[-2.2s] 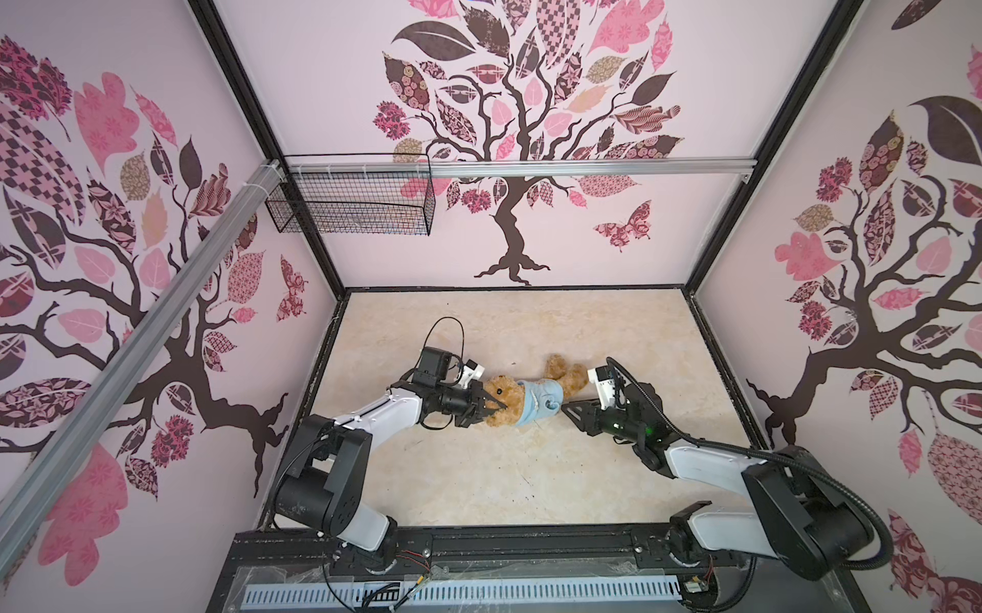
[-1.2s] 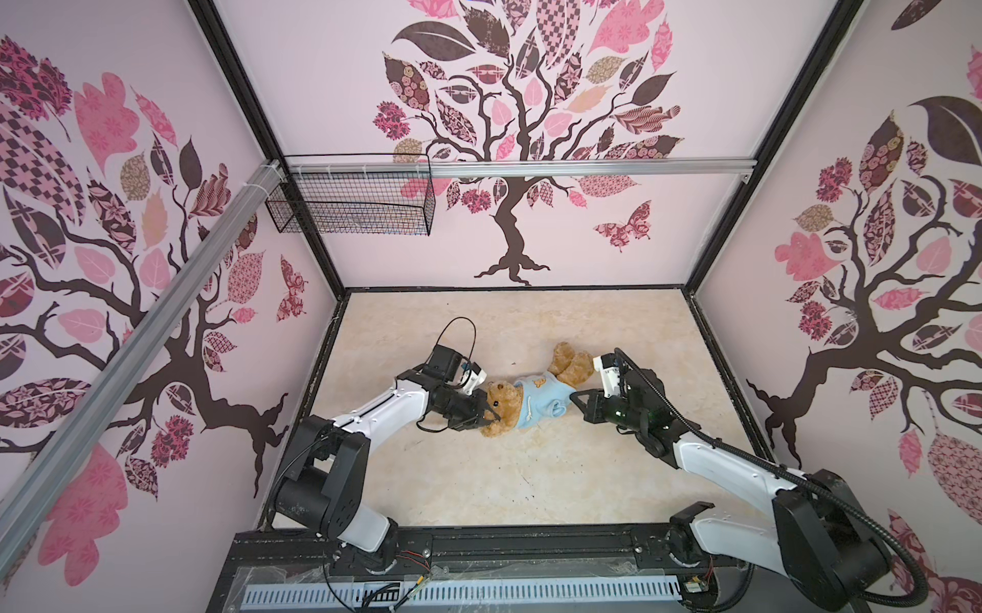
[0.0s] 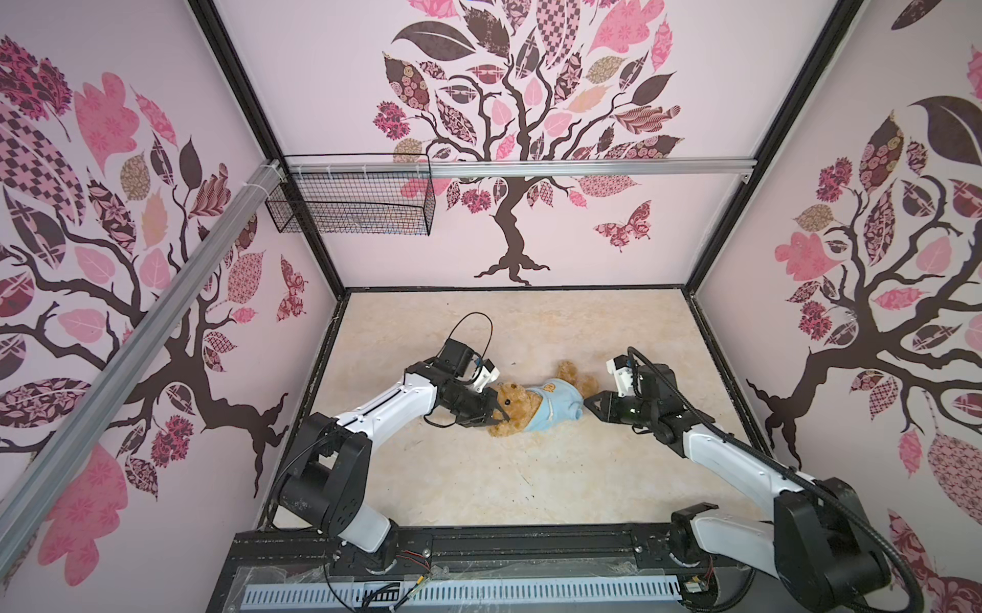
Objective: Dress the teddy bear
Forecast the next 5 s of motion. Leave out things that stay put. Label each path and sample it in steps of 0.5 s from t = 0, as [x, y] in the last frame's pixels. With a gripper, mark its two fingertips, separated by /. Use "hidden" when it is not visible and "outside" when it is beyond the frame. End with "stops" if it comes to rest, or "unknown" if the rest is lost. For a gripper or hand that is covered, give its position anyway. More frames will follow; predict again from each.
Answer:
brown teddy bear: [540, 402] [538, 404] [536, 405] [535, 406] [535, 406] [531, 405] [508, 402] [504, 413] [508, 426] [509, 432] [510, 434]
light blue shirt: [552, 405] [554, 408] [553, 411] [553, 414] [554, 414] [549, 412] [523, 404] [516, 416] [516, 433] [517, 440] [518, 441]
robot's left gripper: [505, 422]/[507, 422] [504, 427]/[506, 426] [466, 416]/[497, 415] [529, 407]/[544, 448] [549, 405]/[553, 445] [550, 406]/[553, 418] [524, 391]/[526, 394] [524, 400]/[525, 403] [529, 421]/[529, 425] [531, 430]/[531, 434] [511, 411]/[516, 439]
robot's right gripper: [584, 402]/[589, 402] [583, 387]/[590, 387] [568, 388]/[572, 389] [563, 404]/[567, 405] [560, 400]/[563, 402] [566, 400]/[570, 402] [577, 402]/[584, 395] [542, 448]/[553, 421] [541, 449]/[554, 414] [531, 452]/[535, 434] [537, 442]/[538, 438]

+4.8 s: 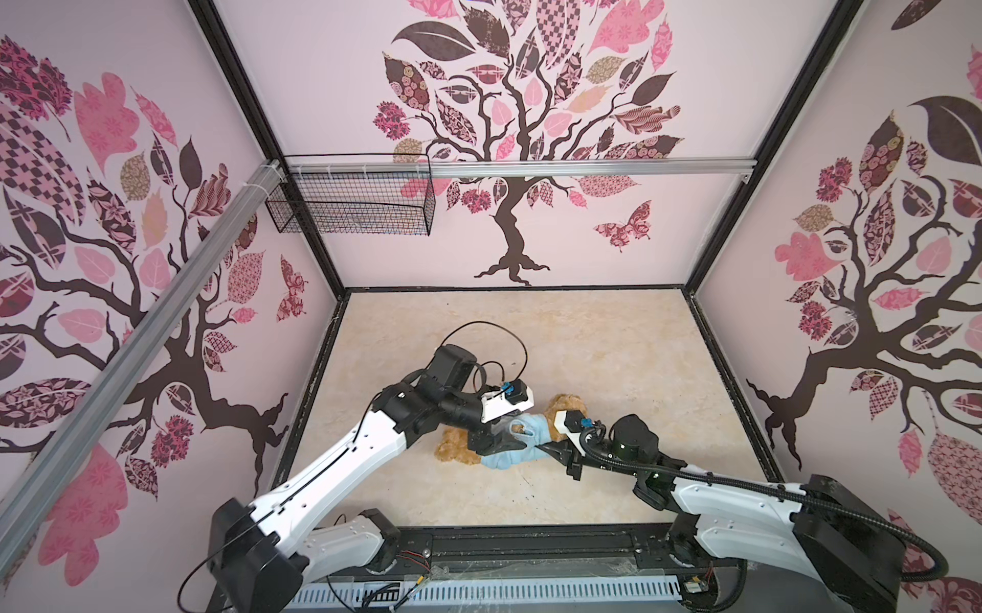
brown teddy bear: [509, 434] [513, 434] [514, 434] [514, 434] [516, 434] [518, 433] [523, 430] stops
robot's left gripper: [522, 415]/[525, 446] [523, 428]/[524, 431] [523, 429]/[523, 430] [523, 425]/[523, 430] [527, 413]/[530, 427] [530, 418]/[534, 437] [536, 435]/[537, 437] [531, 417]/[532, 418] [524, 415]/[527, 425] stops
robot's right gripper: [534, 441]/[535, 437] [537, 442]/[539, 438] [538, 442]/[540, 438] [538, 443]/[540, 439] [539, 445]/[540, 441] [538, 448]/[540, 444] [540, 446]/[541, 443] [555, 431]/[556, 427] [553, 435]/[555, 432] stops

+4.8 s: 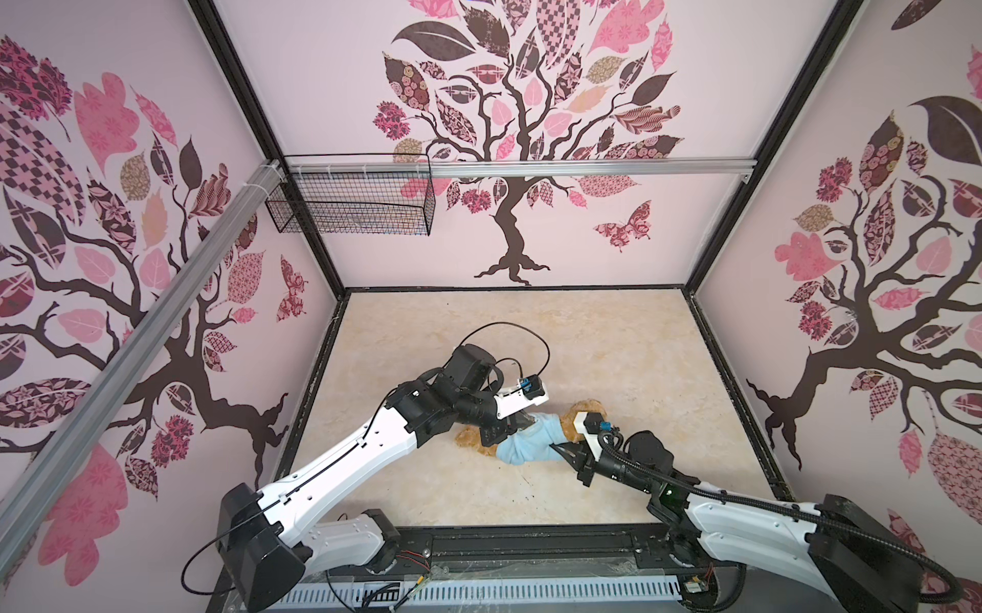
brown teddy bear: [528, 432] [527, 432] [529, 430] [539, 422] [544, 416] [534, 429] [526, 437] [526, 431] [523, 423] [518, 420] [509, 422]
robot's left gripper: [530, 420]/[530, 424] [528, 417]/[530, 426] [531, 420]/[534, 432] [532, 417]/[532, 418] [516, 395]/[516, 396] [511, 414]/[517, 427] [520, 404]/[528, 422] [524, 415]/[526, 418] [514, 386]/[514, 387] [513, 408]/[513, 409] [508, 402]/[509, 402]
robot's right gripper: [550, 442]/[552, 438] [550, 442]/[552, 438] [547, 444]/[549, 441] [552, 433]/[554, 430] [563, 425]/[565, 422] [553, 441]/[555, 438] [548, 445]/[549, 441] [548, 443]/[550, 440] [550, 430]/[552, 426] [541, 435]/[543, 432] [559, 421]/[580, 409]

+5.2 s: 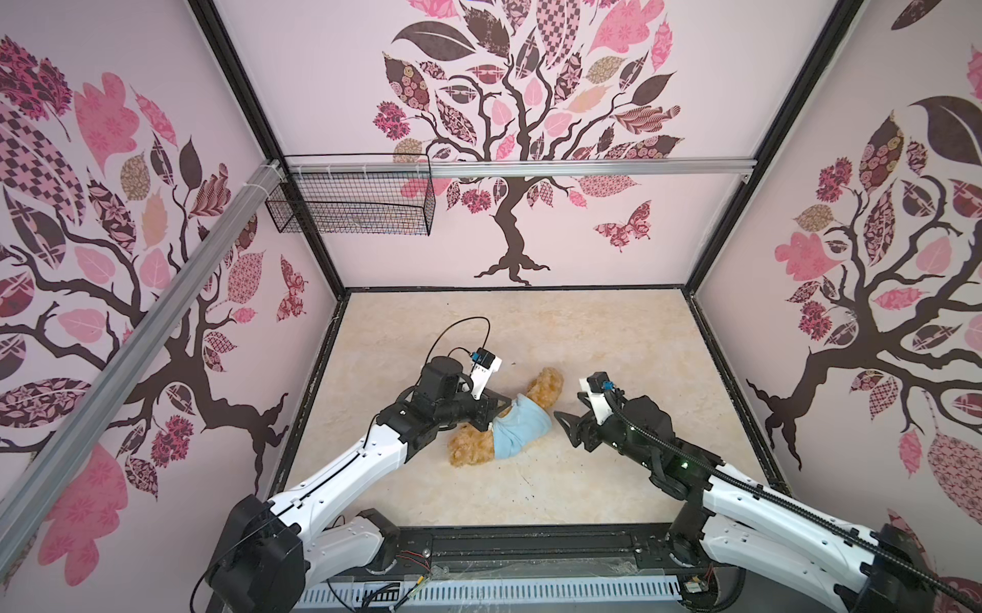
robot's left gripper: [509, 401]/[510, 402] [512, 402]/[512, 403] [513, 406]/[514, 407] [506, 406]/[514, 414] [518, 412]/[523, 419] [519, 414]/[520, 414] [529, 410]/[530, 411] [527, 414]/[528, 414] [513, 382]/[513, 382] [526, 432]/[533, 437] [510, 424]/[525, 434]
robot's right gripper: [554, 413]/[577, 396] [515, 427]/[529, 399] [511, 424]/[513, 419] [512, 433]/[514, 429] [512, 433]/[514, 430] [511, 438]/[519, 421] [512, 428]/[519, 414] [515, 435]/[525, 419] [526, 423]/[543, 403] [562, 388]/[584, 379] [521, 411]/[527, 407]

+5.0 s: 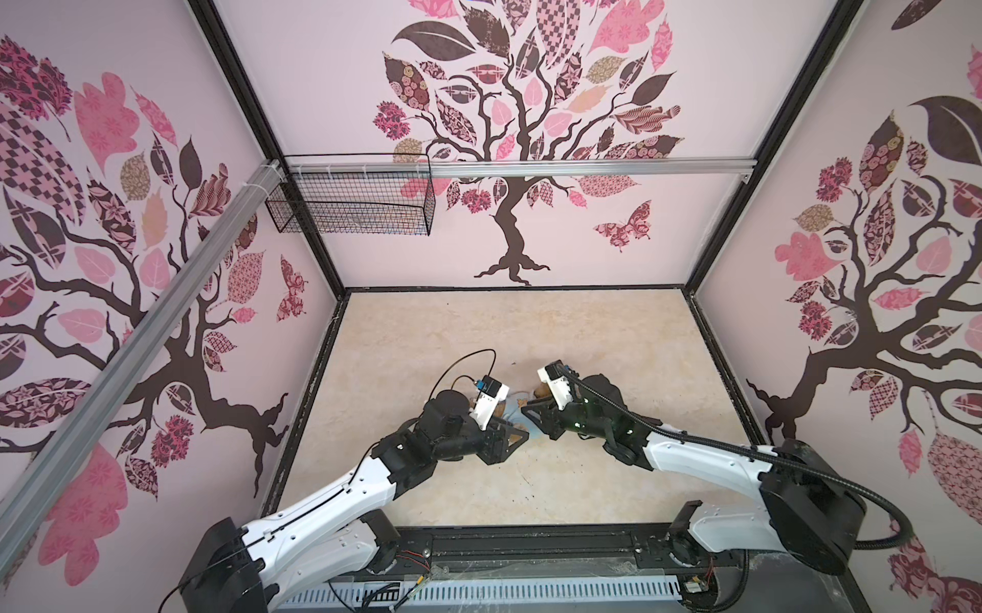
brown teddy bear: [513, 420] [519, 434] stops
light blue shirt: [522, 418] [527, 430] [528, 432] [528, 432] [527, 431] [529, 437] [526, 437] [522, 435] stops
robot's left gripper: [514, 427]/[528, 437] [474, 383]/[506, 390] [499, 390]/[527, 400] [517, 404]/[529, 407] [520, 399]/[531, 403] [501, 381]/[524, 389] [526, 435]/[549, 448] [535, 440]/[539, 443] [528, 431]/[529, 431] [531, 436]/[532, 437] [534, 440]/[535, 441]
robot's right gripper: [522, 409]/[528, 404] [532, 455]/[535, 453] [536, 454]/[537, 452] [537, 452]/[540, 450] [554, 385]/[564, 380] [557, 409]/[563, 408] [560, 433]/[564, 434] [558, 428]/[563, 427] [548, 435]/[561, 419] [539, 442]/[553, 420] [526, 429]/[541, 412]

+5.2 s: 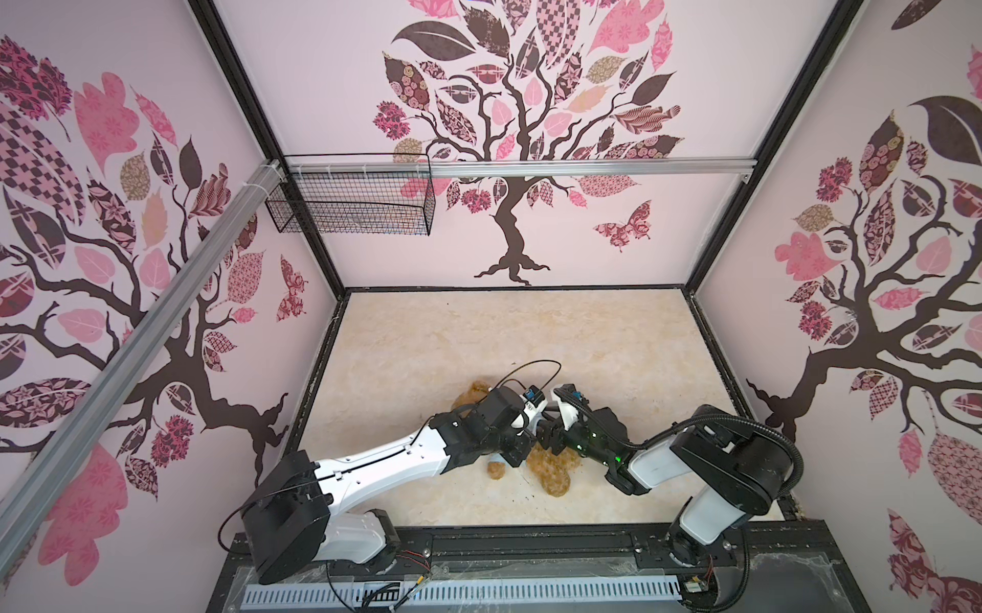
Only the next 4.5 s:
robot's left gripper: [533, 441]/[534, 441] [529, 445]/[530, 446] [535, 444]/[536, 444] [534, 452]/[534, 453] [514, 415]/[535, 433] [501, 403]/[523, 437] [519, 418]/[528, 436] [516, 417]/[517, 420] stops
robot's right gripper: [527, 419]/[539, 409] [531, 411]/[543, 407] [535, 405]/[546, 405] [536, 401]/[539, 402] [534, 403]/[534, 402] [535, 407]/[535, 405] [533, 416]/[533, 414] [550, 417]/[559, 395] [535, 434]/[547, 398] [532, 431]/[535, 422]

